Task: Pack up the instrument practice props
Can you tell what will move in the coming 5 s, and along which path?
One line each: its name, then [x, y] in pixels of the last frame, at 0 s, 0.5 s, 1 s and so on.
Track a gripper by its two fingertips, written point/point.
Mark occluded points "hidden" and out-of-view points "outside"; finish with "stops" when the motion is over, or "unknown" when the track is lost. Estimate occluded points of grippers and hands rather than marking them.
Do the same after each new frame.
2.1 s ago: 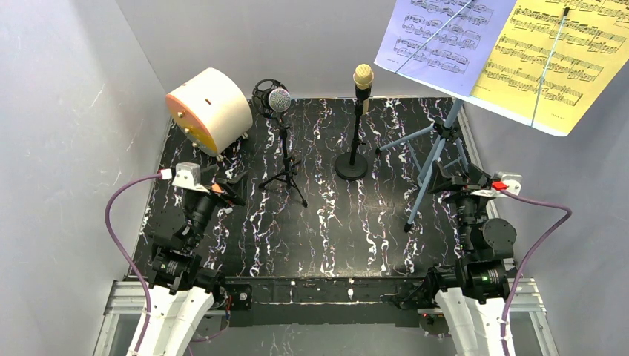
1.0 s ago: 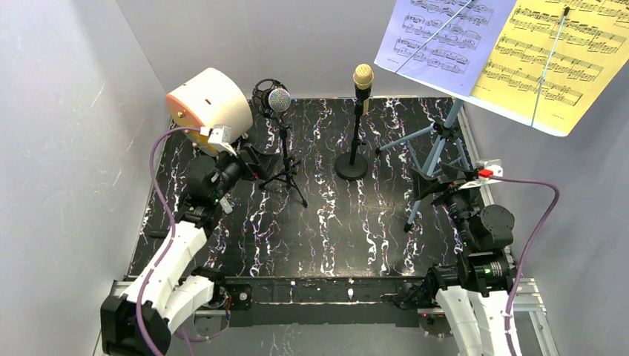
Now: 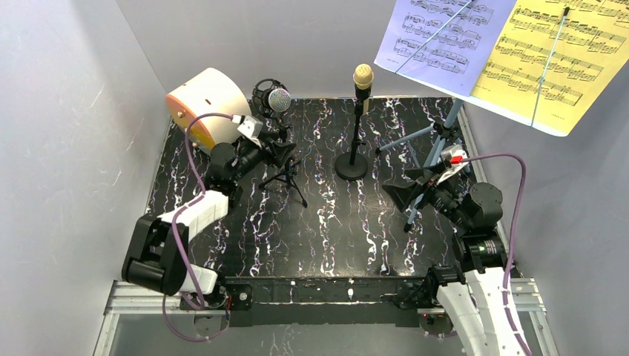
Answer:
silver microphone on black tripod stand: [281, 138] [283, 140] [301, 155] [307, 164] [309, 166] [309, 166] [309, 166] [309, 166] [309, 165] [307, 164] [302, 164]
robot's left gripper: [282, 134]/[295, 143] [296, 142]/[298, 144] [319, 162]/[320, 164] [322, 175]/[323, 178] [312, 168]/[318, 183] [309, 171]/[317, 182] [310, 174]/[317, 182] [313, 176]/[319, 183] [315, 178]/[317, 181] [313, 178]/[316, 181] [308, 177]/[311, 180]
robot's right gripper: [383, 183]/[403, 170] [375, 190]/[391, 175] [348, 206]/[358, 191] [318, 212]/[329, 199] [315, 200]/[325, 193] [315, 194]/[318, 193] [317, 192]/[319, 192] [315, 193]/[317, 192] [315, 192]/[316, 191] [312, 193]/[313, 191] [306, 195]/[308, 190]

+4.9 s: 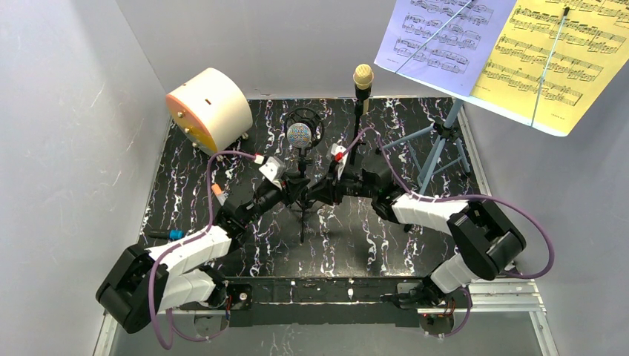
robot's right gripper: [307, 195]/[308, 191] [305, 194]/[307, 188] [313, 195]/[322, 182] [305, 194]/[312, 192] [303, 192]/[307, 192] [304, 192]/[306, 191] [304, 194]/[306, 189] [303, 193]/[304, 187] [304, 195]/[311, 181] [306, 186]/[318, 183] [303, 189]/[308, 192]

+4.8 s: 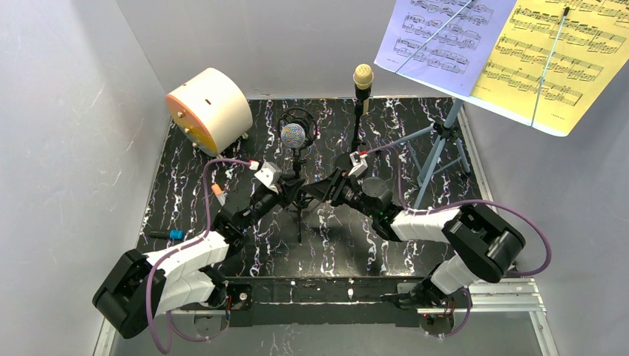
robot's right gripper: [303, 186]/[311, 188] [303, 189]/[306, 191] [302, 190]/[304, 191] [301, 192]/[303, 191] [302, 195]/[305, 190] [304, 195]/[306, 189] [307, 186]/[321, 178] [306, 186]/[314, 191] [303, 189]/[306, 193] stops

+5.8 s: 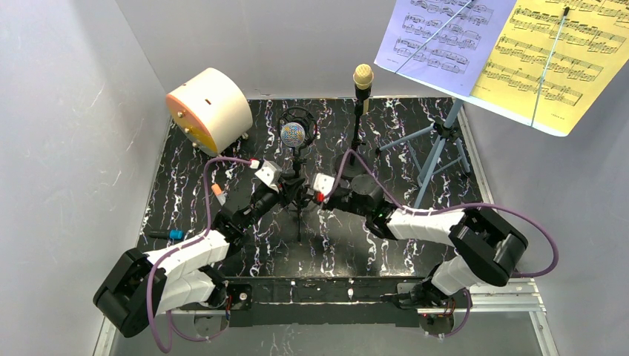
robot's right gripper: [301, 193]/[303, 188] [300, 189]/[300, 185] [301, 192]/[306, 175] [298, 194]/[302, 179] [299, 192]/[301, 184] [299, 192]/[300, 186] [302, 186]/[302, 181] [298, 192]/[310, 175] [302, 193]/[314, 194] [301, 185]/[306, 190] [299, 183]/[302, 188]

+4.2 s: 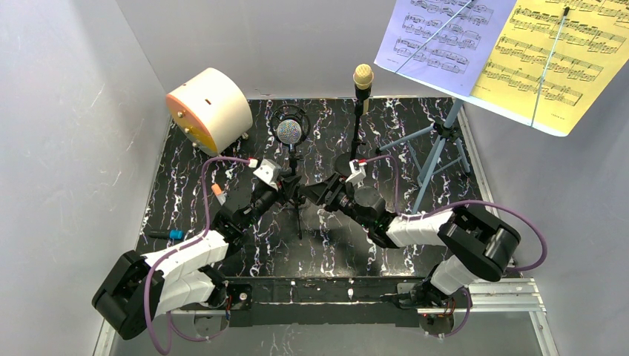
robot's left gripper: [299, 175]/[302, 177] [299, 175]/[302, 177] [299, 175]/[302, 177] [300, 175]/[303, 178] [298, 175]/[301, 177] [296, 173]/[299, 175] [293, 168]/[297, 169] [294, 171]/[298, 171] [295, 175]/[298, 175] [297, 176]/[301, 178] [294, 188]/[304, 196]

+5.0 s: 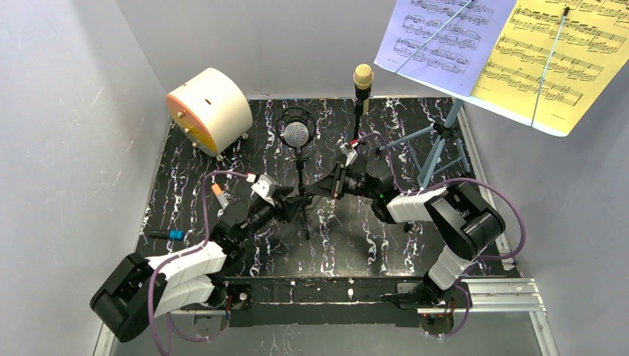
robot's left gripper: [295, 189]/[305, 197] [295, 175]/[304, 184] [308, 173]/[309, 174] [305, 175]/[306, 177] [302, 176]/[303, 178] stops
robot's right gripper: [306, 189]/[307, 189] [308, 190]/[309, 190] [307, 190]/[308, 190] [307, 192]/[307, 189] [312, 188]/[313, 182] [304, 197]/[307, 183] [301, 197]/[304, 185] [301, 193]/[302, 190] [302, 190]/[302, 186] [300, 188]/[300, 182] [298, 196]/[309, 176]

